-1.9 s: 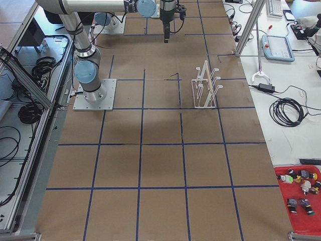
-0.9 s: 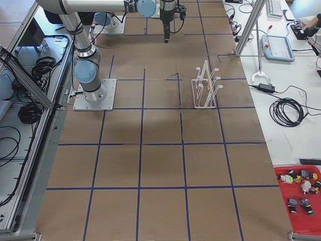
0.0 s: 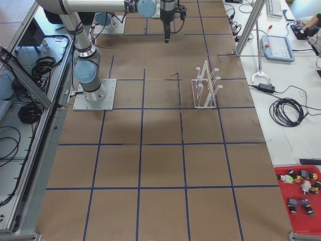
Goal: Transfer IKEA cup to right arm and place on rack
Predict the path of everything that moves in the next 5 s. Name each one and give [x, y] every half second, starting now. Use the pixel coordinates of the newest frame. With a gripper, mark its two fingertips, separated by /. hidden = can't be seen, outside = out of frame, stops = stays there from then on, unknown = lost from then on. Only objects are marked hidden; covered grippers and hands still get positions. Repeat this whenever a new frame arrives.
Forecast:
robot's left gripper: outside outside outside outside/[171, 0] [171, 6]/[171, 11] [172, 10]/[172, 15] [172, 8]/[172, 14] [171, 11]/[171, 13] [172, 9]/[172, 9] outside outside
robot's right gripper: [166, 33]/[167, 43] [166, 33]/[166, 43] [166, 33]/[167, 43] [167, 34]/[168, 43] [169, 34]/[170, 44] [180, 30]/[182, 41] [188, 23]/[190, 35] [189, 22]/[189, 35] [188, 15]/[185, 30] [184, 14]/[182, 30] [185, 11]/[181, 27]

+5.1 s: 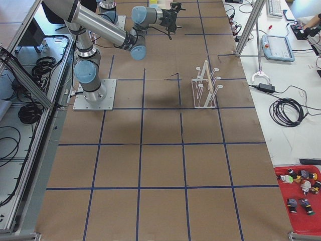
white cup: hidden hidden hidden hidden [186, 10] [182, 13] [179, 16] stops
robot's left gripper: outside outside outside [187, 2]/[187, 2] [181, 9]/[181, 9] [177, 11]/[177, 11] [174, 14]/[174, 14] stops
robot's right gripper: [185, 11]/[181, 26] [186, 11]/[181, 26] [186, 13]/[181, 28] [187, 17]/[181, 31] [187, 18]/[179, 29] [185, 18]/[177, 28] [182, 19]/[173, 28] [182, 19]/[173, 28] [184, 18]/[175, 27] stops

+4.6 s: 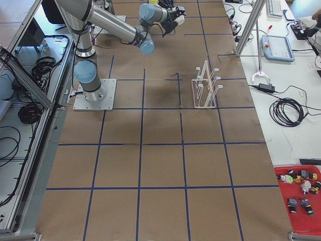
white cup: [179, 16] [179, 16] [179, 16] [179, 16] [180, 16] [181, 17] [182, 17] [190, 23] [200, 32] [209, 41] [217, 48]
robot's left gripper: [174, 14]/[174, 14] [174, 14]/[174, 14] [174, 14]/[174, 14] [174, 14]/[174, 14] [174, 14]/[174, 14] [176, 13]/[172, 12] [181, 7]/[173, 7] [186, 2]/[182, 3] outside outside outside
robot's right gripper: [185, 16]/[176, 25] [184, 16]/[175, 25] [185, 15]/[176, 24] [186, 15]/[177, 24] [185, 16]/[179, 23] [185, 16]/[179, 22] [187, 16]/[180, 23] [196, 21]/[190, 29] [208, 24]/[204, 35] [218, 36]/[217, 46] [223, 47]/[225, 55]

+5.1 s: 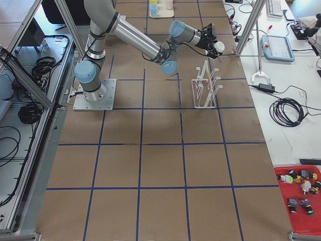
white cup: [217, 48] [220, 55] [222, 62] [221, 68] [216, 73] [215, 75] stops
robot's left gripper: outside outside outside outside [153, 2]/[153, 7] [154, 6]/[153, 12] [154, 8]/[154, 14] [155, 9]/[154, 14] [156, 10]/[156, 10] outside outside
robot's right gripper: [225, 47]/[226, 56] [231, 55]/[233, 62] [230, 60]/[232, 68] [225, 63]/[227, 71] [224, 62]/[226, 71] [224, 58]/[226, 69] [225, 47]/[227, 59] [218, 29]/[219, 43] [207, 21]/[205, 37] [199, 18]/[193, 33] [196, 19]/[189, 32]

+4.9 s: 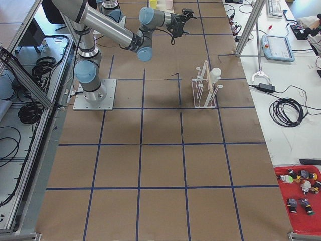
robot's left gripper: outside outside outside outside [184, 6]/[184, 6] [183, 7]/[183, 7] stops
robot's right gripper: [196, 19]/[189, 32] [196, 19]/[188, 31] [191, 18]/[184, 30] [187, 19]/[179, 31] [186, 18]/[179, 30] [184, 15]/[177, 27] [183, 12]/[176, 24] [186, 9]/[179, 21] [192, 8]/[184, 20] stops

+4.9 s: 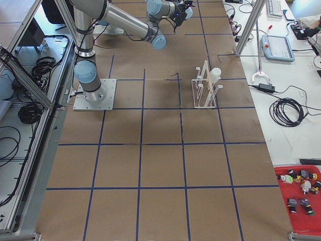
light blue cup: [187, 11] [187, 11] [187, 11] [187, 11] [191, 15] [198, 23] [206, 33] [216, 48] [224, 61] [226, 68] [227, 75]
robot's left gripper: [181, 9]/[181, 9] [182, 9]/[181, 9] [182, 8]/[181, 8] [186, 6]/[178, 6] outside outside outside outside outside outside outside
robot's right gripper: [194, 8]/[186, 19] [193, 9]/[188, 18] [193, 9]/[188, 17] [193, 9]/[188, 17] [197, 12]/[192, 20] [206, 20]/[201, 29] [214, 30]/[212, 41] [223, 44]/[223, 55] [234, 59]/[236, 67] [236, 65]/[239, 73] [233, 73]/[236, 81]

